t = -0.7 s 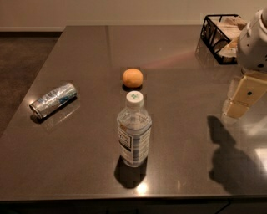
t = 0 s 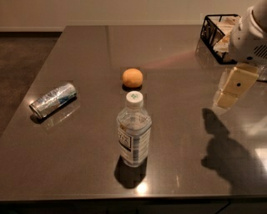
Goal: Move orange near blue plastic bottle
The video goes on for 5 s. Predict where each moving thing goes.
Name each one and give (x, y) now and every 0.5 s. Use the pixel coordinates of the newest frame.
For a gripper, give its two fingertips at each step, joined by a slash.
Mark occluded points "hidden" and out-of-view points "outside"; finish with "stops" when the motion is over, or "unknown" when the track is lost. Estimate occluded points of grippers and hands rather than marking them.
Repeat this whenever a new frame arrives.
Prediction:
orange: (133, 78) (133, 78) (133, 78) (133, 78) (133, 78) (133, 78) (133, 78) (133, 78) (132, 78) (134, 79) (143, 82)
robot gripper: (219, 112)/(216, 99) (200, 105)/(198, 92) (181, 97)/(179, 85) (167, 94)/(166, 81) (154, 90)/(154, 78) (144, 89)/(144, 77) (135, 92)/(136, 77) (133, 93)/(134, 77) (132, 91)/(133, 76) (132, 88)/(133, 74) (142, 93)/(142, 77)

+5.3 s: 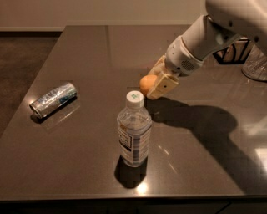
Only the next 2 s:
orange: (151, 85) (153, 100) (152, 115) (153, 122) (154, 129)
robot gripper: (151, 97)/(149, 80) (155, 114)/(151, 92) (155, 130)/(148, 105) (155, 137)/(149, 110) (156, 144)/(150, 115)

